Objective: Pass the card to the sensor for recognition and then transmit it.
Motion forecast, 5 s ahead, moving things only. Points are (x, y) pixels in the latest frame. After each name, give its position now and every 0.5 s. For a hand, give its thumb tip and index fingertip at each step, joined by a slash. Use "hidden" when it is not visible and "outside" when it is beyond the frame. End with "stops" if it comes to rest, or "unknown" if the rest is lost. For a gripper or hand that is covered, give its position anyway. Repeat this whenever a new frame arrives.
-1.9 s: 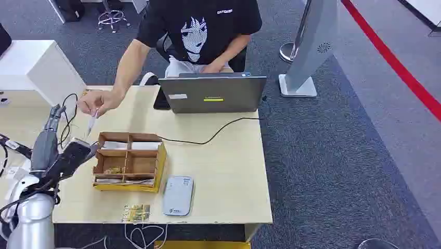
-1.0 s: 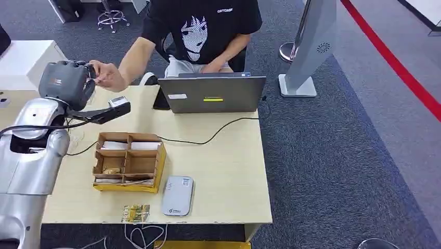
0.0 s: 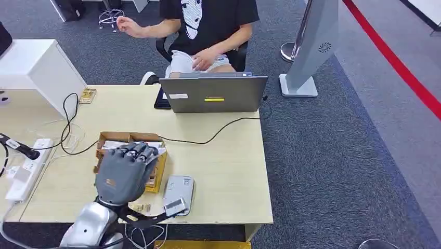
white card: (154, 153) (172, 191) hidden (168, 190) (150, 153) (122, 126) (94, 98) (87, 97) (104, 97) (126, 98) (140, 98)
robot hand: (156, 160)/(156, 151) (178, 194)/(179, 186) (175, 204)/(176, 195) (170, 193)/(171, 183) (153, 155)/(153, 146) (123, 130)/(122, 120) (94, 105)/(91, 94) (90, 102)/(88, 88) (104, 135)/(106, 115) (121, 176)/(129, 149) (123, 199)/(134, 170)
human hand on the left: (120, 25)/(118, 19) (118, 13)/(115, 9) (136, 37)/(133, 39) outside outside outside (86, 89)/(92, 100) (92, 94)/(89, 92) (104, 67)/(100, 65) (118, 31)/(115, 32) (126, 7)/(123, 10)
human hand on the right: (192, 56)/(193, 67) (252, 4)/(256, 10) (247, 17)/(251, 23) outside outside outside outside outside outside outside outside

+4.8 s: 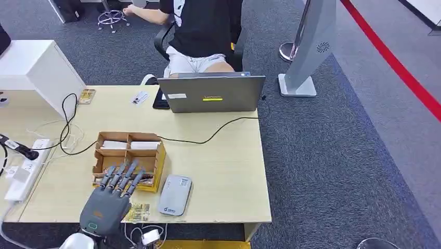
cardboard box with dividers: (130, 162) (130, 162) (130, 162) (130, 162) (130, 162) (130, 162) (130, 162) (130, 162) (130, 161) (134, 157) (136, 155)
yellow patterned card: (113, 171) (113, 171) (113, 171) (113, 171) (113, 171) (113, 171) (113, 171) (113, 171) (113, 169) (120, 167) (109, 145)
robot hand: (132, 200)/(143, 170) (109, 196)/(120, 171) (86, 192)/(96, 172) (92, 181)/(99, 156) (103, 181)/(109, 156) (105, 181)/(110, 156) (100, 177)/(104, 150) (102, 177)/(104, 150) (105, 177)/(106, 162) (114, 174)/(115, 166) (104, 152)/(104, 143)
human hand on the left: (126, 9)/(123, 12) (126, 5)/(124, 6) (127, 1)/(124, 0) outside outside (127, 1)/(123, 0) (126, 1)/(121, 0) (124, 1)/(120, 1) (111, 1)/(108, 3) (112, 30)/(111, 36) (106, 78)/(99, 95)
human hand on the right: outside outside outside outside outside outside outside outside outside (225, 9)/(222, 23) (239, 38)/(241, 44)

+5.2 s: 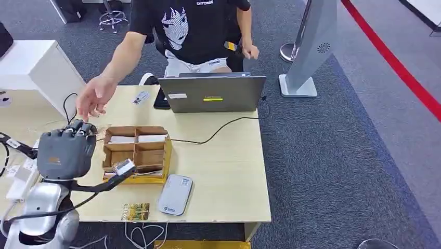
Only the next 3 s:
yellow patterned card: (99, 131) (86, 111) (82, 97) (87, 94) stops
robot hand: (94, 138)/(94, 129) (82, 130)/(81, 112) (78, 134)/(65, 105) (81, 147)/(53, 109) outside outside outside
human hand on the left: (99, 97)/(86, 121) (83, 95)/(74, 106) (80, 91)/(73, 93) (91, 90)/(85, 91) stops
human hand on the right: (248, 57)/(254, 58) (242, 57)/(247, 59) (238, 58)/(242, 60) (238, 58)/(242, 60) (240, 58)/(244, 60) stops

